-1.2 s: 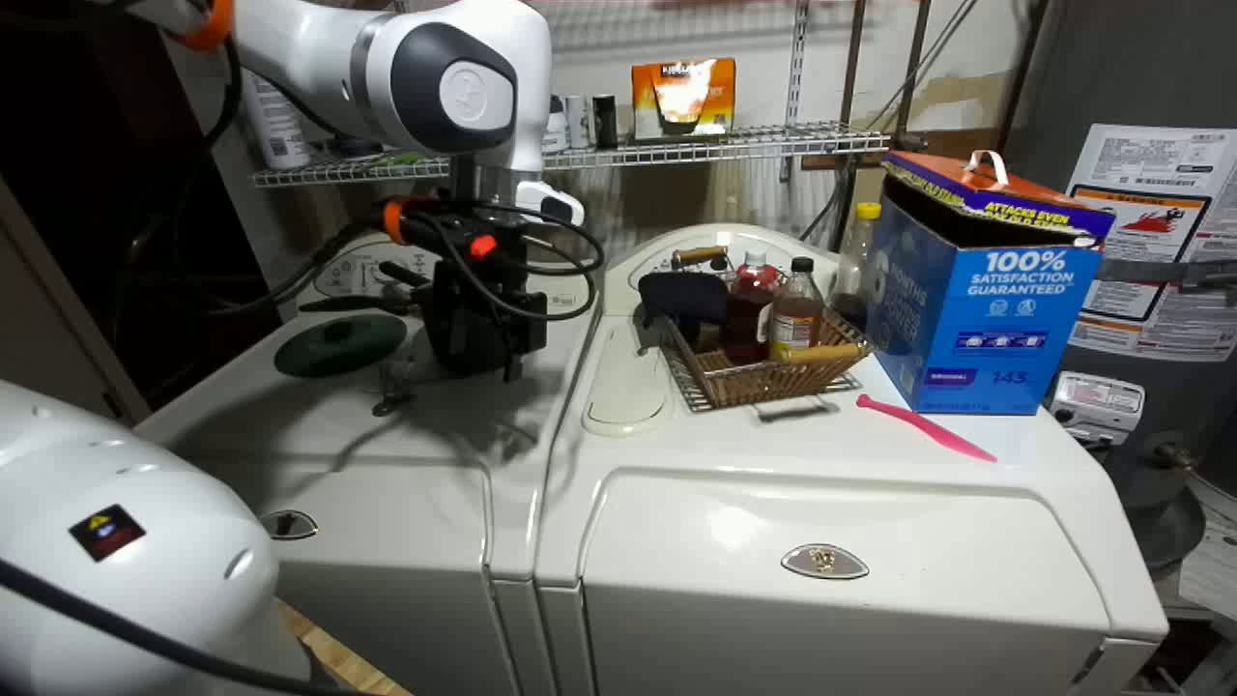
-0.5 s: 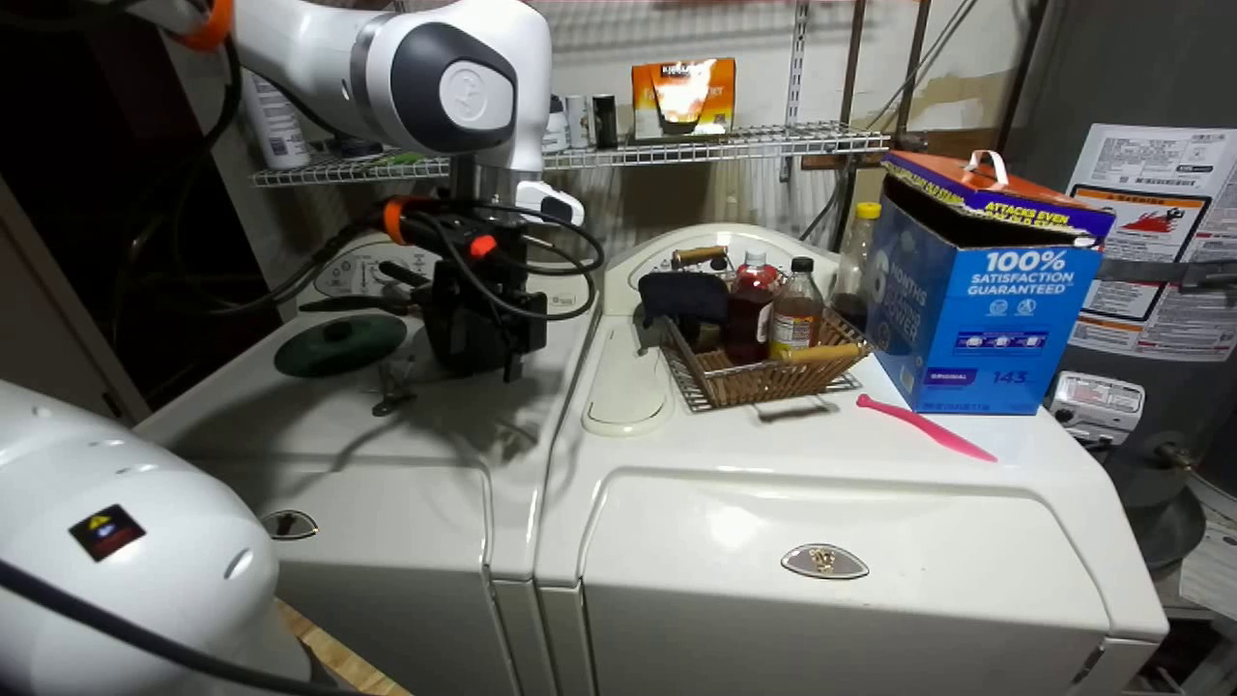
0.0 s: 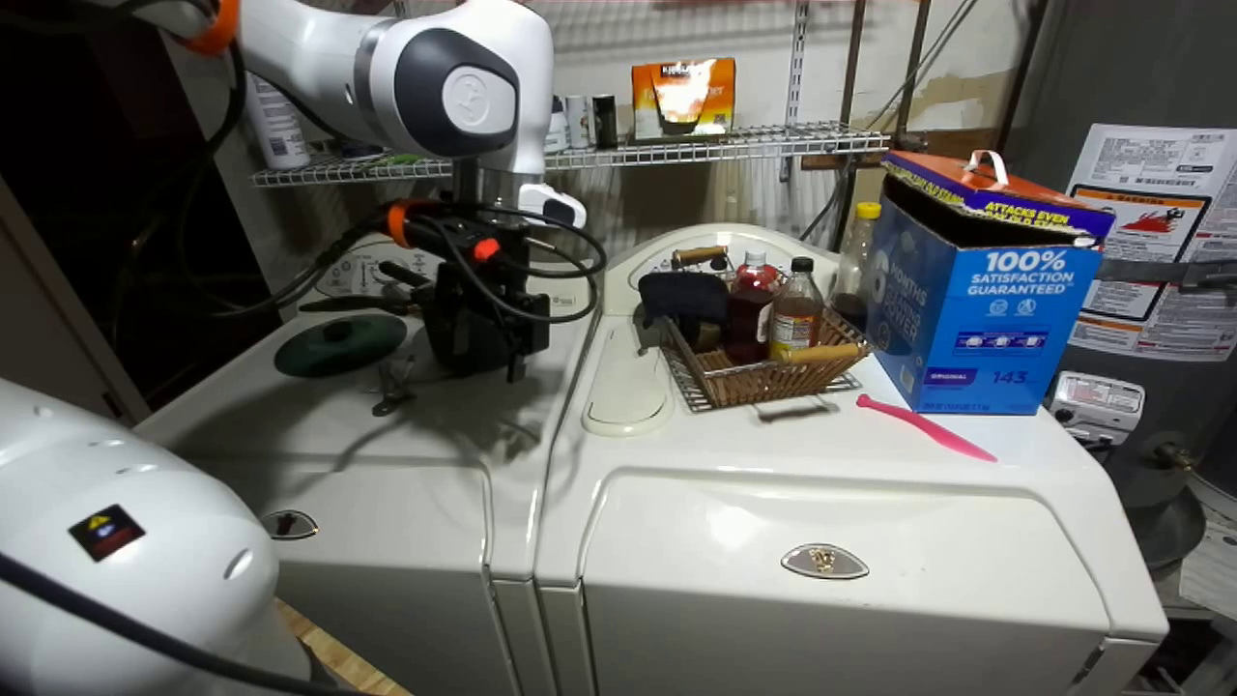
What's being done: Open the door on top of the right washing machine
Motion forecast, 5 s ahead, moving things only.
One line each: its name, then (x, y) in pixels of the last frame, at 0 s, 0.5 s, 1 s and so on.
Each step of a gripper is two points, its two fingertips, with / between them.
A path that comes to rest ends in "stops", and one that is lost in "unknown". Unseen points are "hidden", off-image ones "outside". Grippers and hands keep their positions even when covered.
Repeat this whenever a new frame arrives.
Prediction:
gripper: (517, 381)/(464, 355) (560, 380)/(508, 358) (606, 399)/(547, 380) (648, 407)/(589, 391) (655, 410)/(597, 392) (656, 406)/(600, 387) (663, 406)/(608, 384) (665, 410)/(612, 387) (664, 412)/(611, 389) (661, 406)/(610, 382) (660, 403)/(610, 379)

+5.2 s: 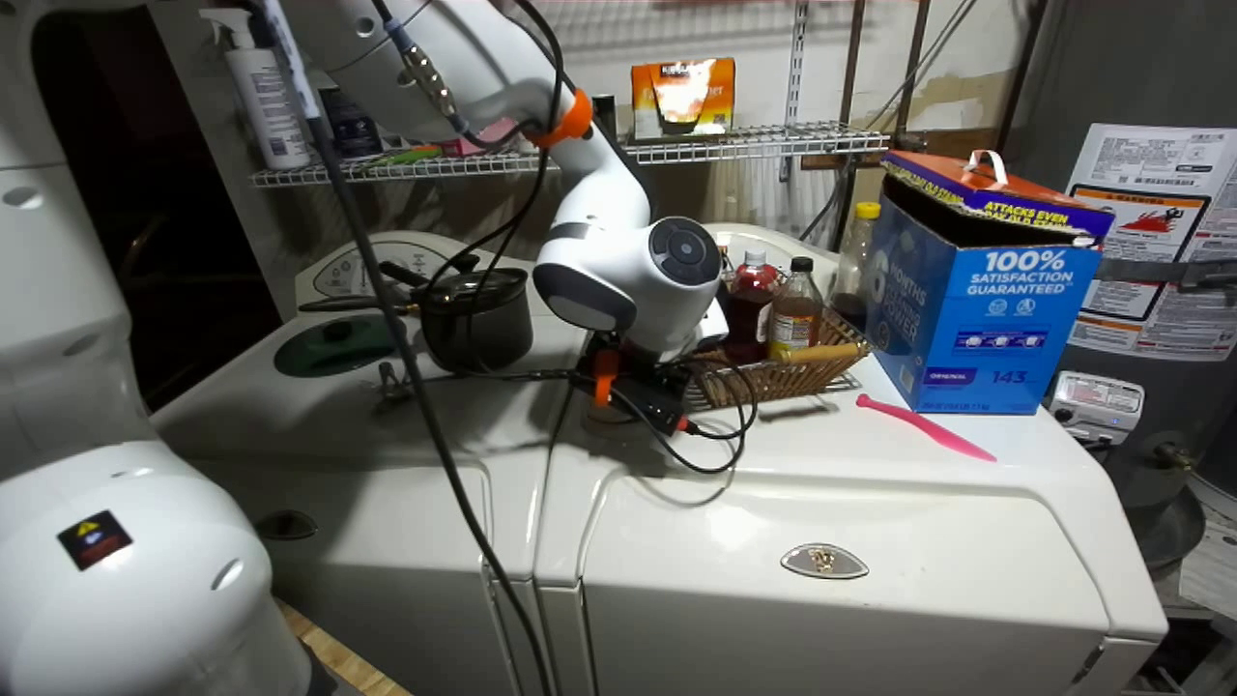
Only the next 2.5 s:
small cream dispenser lid: (617, 373) (598, 371) (581, 370) (570, 373) stops
gripper: (656, 397)/(605, 372) (613, 349)/(563, 324) (571, 327)/(520, 299) (553, 330)/(504, 294) (584, 329)/(536, 292) (626, 307)/(570, 284)

